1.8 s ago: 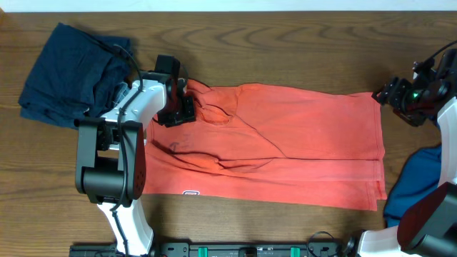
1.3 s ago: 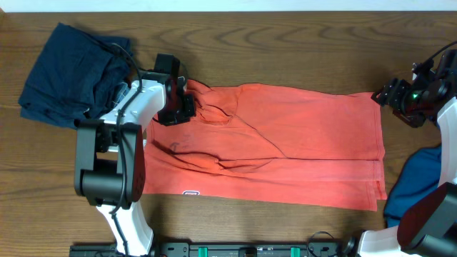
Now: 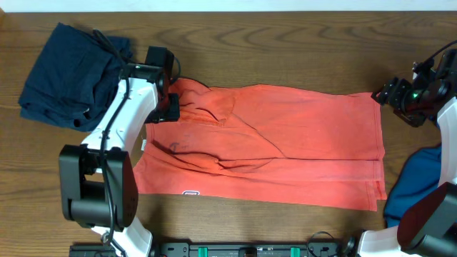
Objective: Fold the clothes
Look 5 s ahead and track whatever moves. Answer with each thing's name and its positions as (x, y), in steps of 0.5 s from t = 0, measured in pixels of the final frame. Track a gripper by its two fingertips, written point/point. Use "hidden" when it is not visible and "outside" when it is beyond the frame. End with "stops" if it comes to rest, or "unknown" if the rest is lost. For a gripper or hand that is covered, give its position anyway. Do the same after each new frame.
robot's left gripper: (153, 118)/(170, 117) (161, 89)/(177, 88) (166, 87)/(176, 86) (170, 85)/(177, 84) (161, 81)/(161, 81) (149, 91)/(167, 88) (153, 124)/(164, 121) (164, 115)/(166, 115) (162, 104)/(163, 104) (159, 110)/(166, 110) (207, 113)/(216, 115)

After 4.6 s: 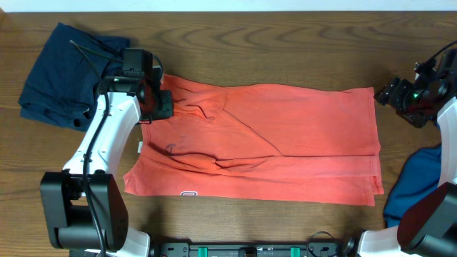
robot's left gripper: (163, 110)/(171, 109) (212, 116)/(221, 118) (208, 115)/(218, 117) (211, 121)/(219, 124) (216, 120)/(217, 120) (221, 115)/(231, 117) (186, 115)/(199, 115) (157, 101)/(175, 98) (158, 83)/(178, 81) (158, 75)/(178, 73) (162, 84)/(181, 82)
robot's right gripper: (375, 95)/(398, 110) (375, 95)/(398, 110) (375, 97)/(397, 112) (375, 97)/(397, 112) (375, 97)/(397, 113) (375, 97)/(397, 112) (375, 96)/(398, 111) (372, 96)/(388, 104) (365, 86)/(378, 95) (366, 90)/(368, 91) (366, 96)/(366, 96)

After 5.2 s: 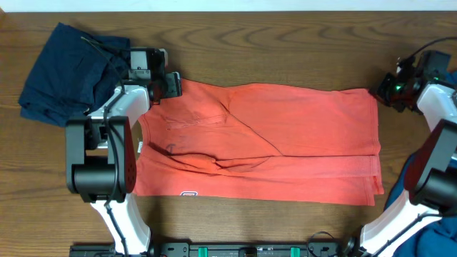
red t-shirt: (258, 142) (258, 142) (258, 142) (258, 142) (258, 146) (256, 155) (255, 157) (255, 160) stops
robot's left gripper: (160, 85)/(179, 82) (161, 77)/(177, 75) (169, 77)/(169, 77) (162, 75)/(163, 75) (158, 91)/(159, 91) (152, 116)/(153, 116) (146, 126)/(147, 126) (144, 131)/(145, 131) (142, 134)/(146, 133) (140, 127)/(153, 126) (171, 128)/(183, 127)
robot's right gripper: (371, 90)/(371, 90) (372, 90)/(372, 90) (375, 91)/(375, 91) (376, 92)/(376, 92) (377, 103)/(377, 103) (378, 124)/(378, 124) (381, 133)/(381, 133) (384, 142)/(384, 142) (386, 146)/(389, 148) (369, 122)/(386, 132) (363, 125)/(379, 137)

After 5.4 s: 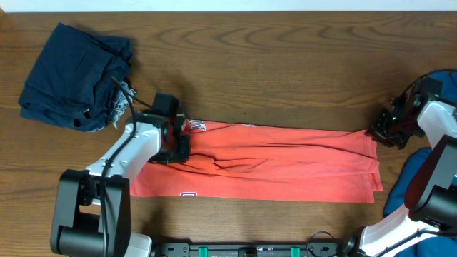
red t-shirt: (254, 162) (254, 162) (254, 161) (254, 161) (251, 161) (243, 160) (237, 160) (237, 160) (254, 159) (252, 158) (240, 158)
robot's left gripper: (175, 158)/(184, 158) (170, 156)/(180, 156) (173, 144)/(186, 144) (171, 147)/(181, 147) (154, 146)/(167, 144) (134, 144)/(146, 141) (131, 141)/(142, 137) (131, 142)/(143, 139) (120, 125)/(133, 120) (116, 119)/(129, 115) (116, 120)/(129, 115)
robot's right gripper: (367, 133)/(371, 136) (390, 120)/(397, 126) (373, 146)/(377, 150) (371, 164)/(372, 164) (380, 140)/(393, 155) (369, 151)/(382, 165) (346, 153)/(360, 162) (350, 161)/(350, 161) (372, 155)/(372, 155) (357, 141)/(357, 141) (310, 141)/(320, 144)

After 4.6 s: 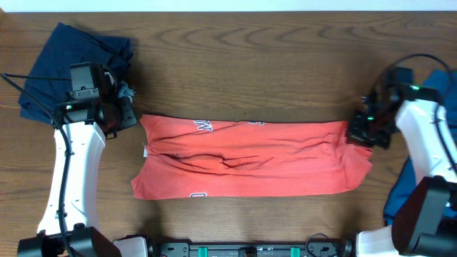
red t-shirt: (250, 158) (238, 158) (239, 158) stops
robot's left gripper: (116, 119)/(129, 115) (116, 120)/(129, 115) (116, 122)/(129, 117) (116, 122)/(129, 117) (116, 122)/(129, 117) (116, 121)/(129, 117) (122, 121)/(141, 114) (140, 135)/(158, 128) (142, 133)/(159, 126) stops
robot's right gripper: (346, 141)/(346, 141) (305, 143)/(318, 146) (340, 136)/(345, 138) (323, 148)/(323, 148) (313, 156)/(313, 156) (313, 175)/(313, 175) (312, 136)/(331, 141) (331, 139)/(347, 147) (317, 146)/(323, 150) (321, 147)/(323, 149) (329, 138)/(338, 143)

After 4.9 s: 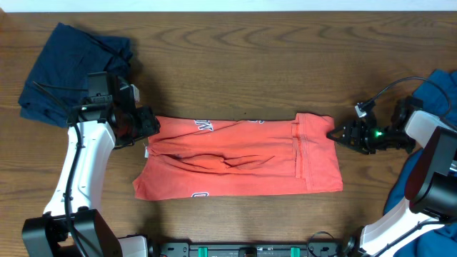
red t-shirt: (239, 157) (251, 156) (263, 155) (270, 153) (263, 155) (256, 156) (257, 156) (253, 157) (252, 157) (260, 154) (254, 155)
robot's right gripper: (328, 136)/(338, 142) (314, 148)/(319, 150) (332, 148)/(332, 149) (356, 141)/(356, 141) (336, 141)/(337, 142) (317, 142)/(318, 142) (341, 143)/(341, 143) (318, 151)/(319, 151) (327, 151)/(328, 151) (338, 140)/(339, 140) (323, 146)/(324, 146)

